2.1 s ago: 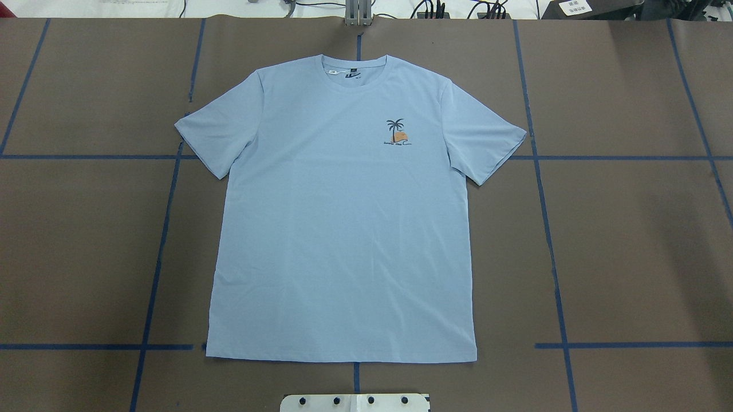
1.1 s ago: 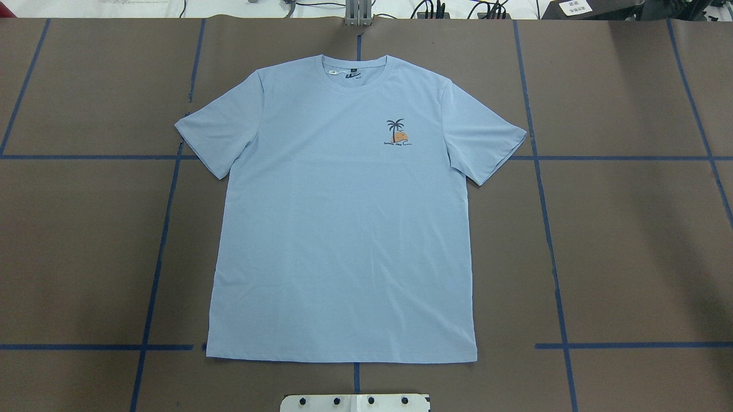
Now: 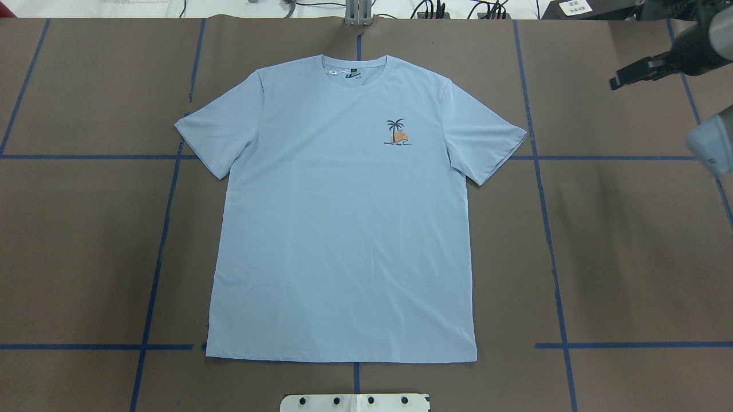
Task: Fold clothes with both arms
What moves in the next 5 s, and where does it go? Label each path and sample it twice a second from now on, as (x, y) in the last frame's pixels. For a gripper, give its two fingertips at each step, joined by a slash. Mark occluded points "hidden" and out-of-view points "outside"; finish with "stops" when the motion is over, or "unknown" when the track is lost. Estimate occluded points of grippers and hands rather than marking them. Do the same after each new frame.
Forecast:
robot's left gripper: outside outside outside outside outside outside outside outside outside outside/(15, 80) (118, 79)/(141, 84)
robot's right gripper: (610, 85)/(648, 76) (513, 100)/(547, 98) (508, 126)/(530, 124) (509, 135)/(527, 133) (515, 132)/(518, 132) (487, 117)/(487, 117) (415, 124)/(416, 124) (395, 132)/(397, 132) (381, 109)/(416, 113) (450, 74)/(492, 72) (578, 65)/(619, 56)

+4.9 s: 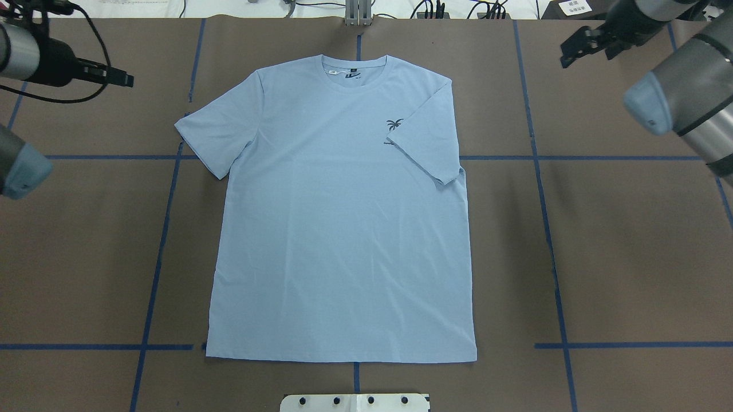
robot's left gripper: (105, 76)/(131, 82) (158, 99)/(180, 101) (170, 119)/(192, 121) (174, 124)/(191, 125) (186, 122)/(188, 122) (222, 120)/(222, 120) (278, 135)/(278, 135) (294, 131)/(295, 131) (289, 130)/(305, 131) (268, 132)/(307, 134) (256, 168)/(296, 171)
robot's right gripper: (562, 64)/(603, 56) (639, 70)/(678, 61) (645, 73)/(684, 64) (645, 74)/(684, 64) (645, 74)/(685, 64) (646, 74)/(685, 64) (645, 73)/(685, 64) (645, 74)/(684, 65) (641, 74)/(681, 66) (596, 102)/(639, 101) (544, 181)/(589, 186)

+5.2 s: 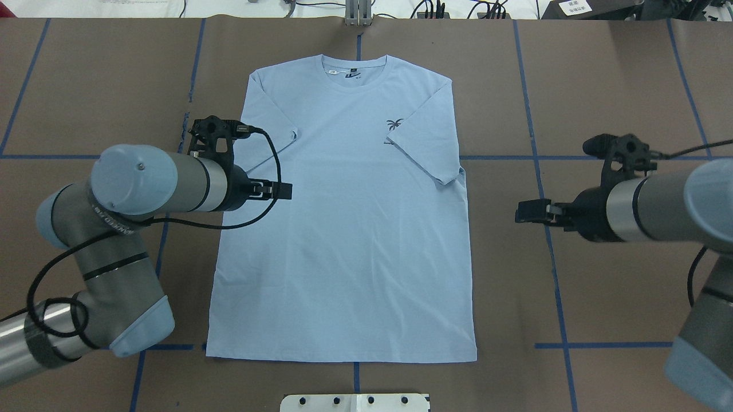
robot's left gripper: (248, 188)/(289, 191) (224, 247)/(267, 248) (198, 321)/(238, 316) (195, 350)/(228, 344) (201, 352)/(227, 347) (206, 352)/(229, 347) (214, 350)/(225, 348) (223, 349)/(223, 349) (226, 349)/(227, 349) stops
robot's right gripper: (518, 216)/(563, 224) (470, 303)/(512, 316) (471, 340)/(507, 355) (470, 345)/(507, 360) (469, 344)/(507, 359) (469, 345)/(507, 359) (468, 346)/(507, 361) (454, 359)/(491, 375) (453, 362)/(486, 377) (460, 350)/(490, 364) (465, 350)/(483, 358)

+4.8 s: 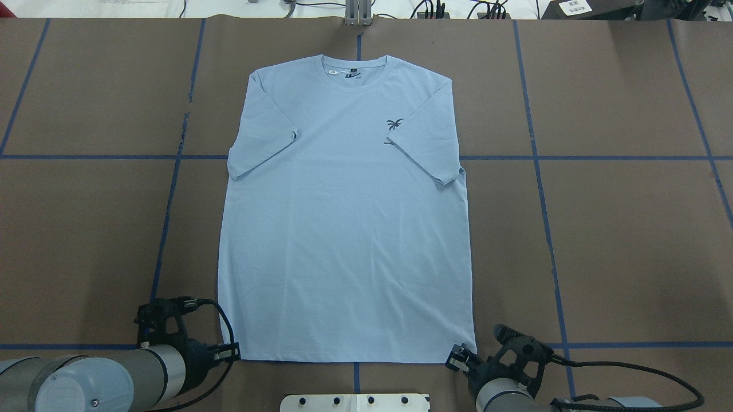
light blue T-shirt: (348, 215) (348, 215) (349, 218) (348, 265) (347, 260) (347, 231) (346, 213) (344, 208) (341, 203) stops
robot's left gripper: (231, 348)/(232, 348) (234, 348)/(235, 348) (239, 347)/(240, 347) (217, 376)/(218, 376) (184, 365)/(185, 365) (200, 242)/(201, 242) (206, 163)/(206, 163) (229, 138)/(230, 138) (233, 137)/(233, 137) (226, 137)/(244, 138) (217, 181)/(257, 186)
robot's right gripper: (461, 348)/(488, 361) (470, 352)/(476, 355) (473, 346)/(473, 347) (508, 366)/(508, 367) (529, 344)/(530, 344) (503, 237)/(504, 238) (474, 166)/(474, 167) (454, 139)/(455, 140) (449, 135)/(450, 135) (447, 119)/(465, 126) (439, 117)/(479, 127)

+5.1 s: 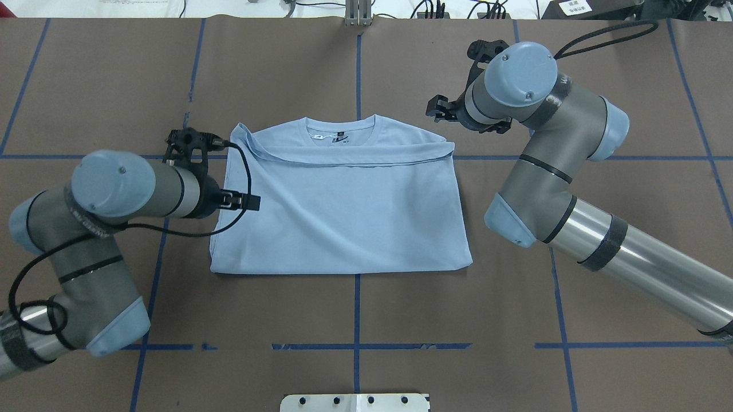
light blue T-shirt: (340, 200) (340, 200) (340, 200) (337, 198) (331, 195) (309, 183) (281, 158) (262, 140) stops
robot's left gripper: (216, 193)/(257, 198) (207, 246)/(247, 248) (214, 260)/(235, 260) (218, 261)/(229, 261) (214, 252)/(214, 253) (175, 168)/(175, 168) (173, 79)/(173, 79) (152, 61)/(169, 67) (142, 63)/(181, 75) stops
robot's right gripper: (438, 118)/(479, 128) (439, 119)/(480, 129) (440, 118)/(480, 128) (440, 118)/(480, 128) (440, 118)/(481, 128) (440, 118)/(481, 128) (440, 117)/(481, 128) (424, 122)/(464, 133) (363, 124)/(397, 141) (339, 145)/(367, 159) (341, 155)/(365, 165)

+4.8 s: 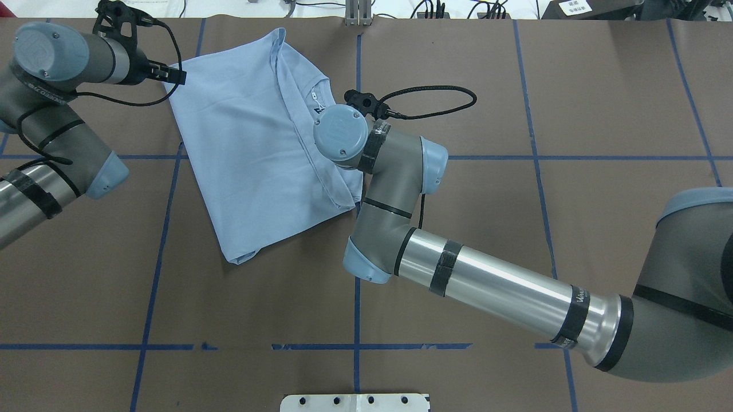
light blue T-shirt: (262, 140) (262, 140) (263, 140) (265, 141) (285, 152) (335, 197) (362, 221) stops
robot's left gripper: (144, 64)/(183, 76) (145, 65)/(183, 77) (146, 66)/(184, 78) (147, 66)/(185, 78) (147, 66)/(186, 78) (149, 67)/(188, 79) (151, 67)/(189, 80) (152, 68)/(191, 80) (157, 73)/(195, 84) stops
robot's right gripper: (340, 153)/(366, 164) (344, 159)/(363, 167) (350, 162)/(361, 166) (361, 160)/(362, 160) (400, 188)/(401, 188) (433, 250)/(434, 250) (440, 281)/(442, 281) (419, 290)/(451, 290) (405, 326)/(444, 316) (410, 335)/(431, 326) (410, 333)/(429, 324)

